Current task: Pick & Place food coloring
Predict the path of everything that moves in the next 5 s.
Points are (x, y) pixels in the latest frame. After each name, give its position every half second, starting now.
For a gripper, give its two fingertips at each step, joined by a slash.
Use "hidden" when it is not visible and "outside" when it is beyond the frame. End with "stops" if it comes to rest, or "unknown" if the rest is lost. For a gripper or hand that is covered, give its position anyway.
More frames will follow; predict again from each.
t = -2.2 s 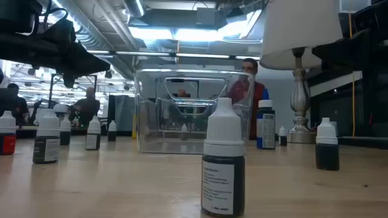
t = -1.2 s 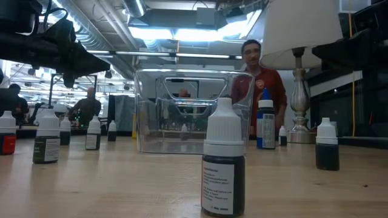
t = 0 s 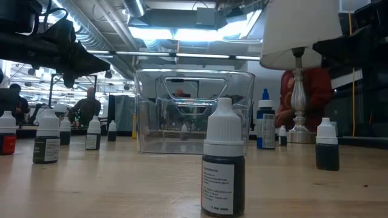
dark food coloring bottle with white cap: (283, 136) (283, 136) (283, 136) (283, 136) (283, 136) (283, 136) (283, 136) (283, 136) (283, 136) (287, 115) (296, 51)
robot's left gripper: (110, 68)/(110, 67) (110, 68)/(110, 67) (111, 55)/(111, 55) (111, 50)/(111, 49) (111, 51)/(111, 50) (111, 53)/(111, 52) (111, 53)/(111, 53) (111, 53)/(111, 53) (111, 53)/(111, 52) (111, 53)/(111, 52) (111, 58)/(111, 57)
robot's right gripper: (314, 49)/(311, 50) (313, 21)/(310, 23) (310, 16)/(308, 19) (305, 31)/(303, 34) (288, 62)/(289, 66) (281, 102)/(289, 104) (279, 125)/(286, 123) (276, 135)/(282, 132) (278, 134)/(280, 133) (277, 121)/(279, 121) (295, 28)/(295, 31)

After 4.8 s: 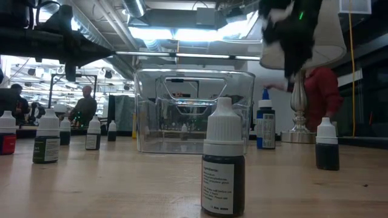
dark food coloring bottle with white cap: (290, 83) (306, 4) (248, 19) (201, 53) (189, 101) (183, 126) (183, 131) stops
robot's left gripper: (111, 54)/(111, 53) (111, 60)/(111, 59) (111, 59)/(111, 58) (111, 57)/(111, 56) (111, 57)/(111, 56) (111, 57)/(111, 56) (111, 57)/(111, 56) (111, 57)/(111, 56) (111, 57)/(111, 56) (111, 59)/(111, 58) (110, 62)/(110, 61)
robot's right gripper: (286, 77)/(287, 79) outside/(305, 1) (244, 8)/(243, 12) (202, 54)/(201, 56) (186, 101)/(185, 101) (182, 122)/(182, 122) (182, 130)/(182, 129) (182, 123)/(182, 123) (201, 61)/(201, 62) outside outside

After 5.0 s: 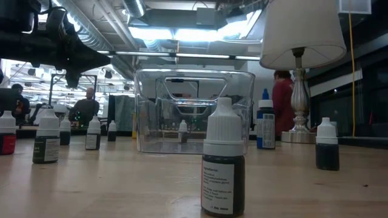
red food coloring bottle with white cap: hidden hidden hidden hidden hidden hidden (387, 147) (383, 144) (383, 144) (383, 144) (361, 86)
robot's right gripper: outside outside outside (385, 130)/(384, 130) outside outside outside outside outside (376, 146)/(376, 144) (377, 145)/(376, 145)

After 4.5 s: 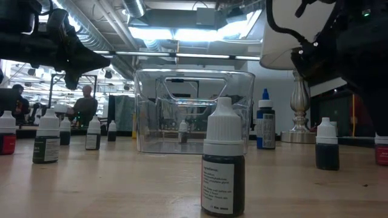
red food coloring bottle with white cap: (383, 144) (361, 86) (339, 28) hidden (265, 3) (231, 9) (218, 48) (207, 80) (200, 91) (201, 110) (192, 123)
robot's right gripper: (376, 146)/(376, 144) (377, 145)/(376, 145) (357, 59)/(356, 61) outside outside (225, 5)/(225, 9) (222, 37)/(221, 39) (208, 90)/(209, 91) (201, 79)/(201, 80) (202, 105)/(202, 105) (194, 117)/(194, 117)

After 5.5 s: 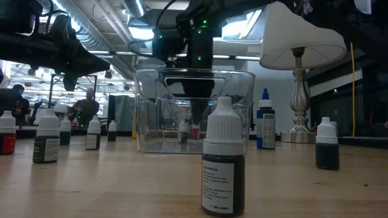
robot's right gripper: (197, 123)/(197, 123) (197, 126)/(197, 125) (200, 118)/(200, 118) (215, 52)/(214, 54) outside outside outside outside/(326, 15) (316, 93)/(305, 104) (316, 149)/(308, 148) (330, 156)/(320, 152)

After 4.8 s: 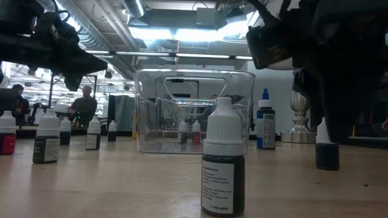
dark food coloring bottle with white cap: (327, 145) (327, 145) (327, 145) (331, 106) hidden hidden (222, 7) (213, 41) (207, 86) (204, 113) (204, 126)
robot's right gripper: (328, 156)/(318, 152) (328, 155)/(319, 152) (321, 154)/(317, 153) (323, 139)/(319, 139) outside outside (223, 5)/(224, 10) (219, 24)/(220, 27) (207, 93)/(208, 94) (203, 114)/(204, 114) (207, 130)/(208, 130)

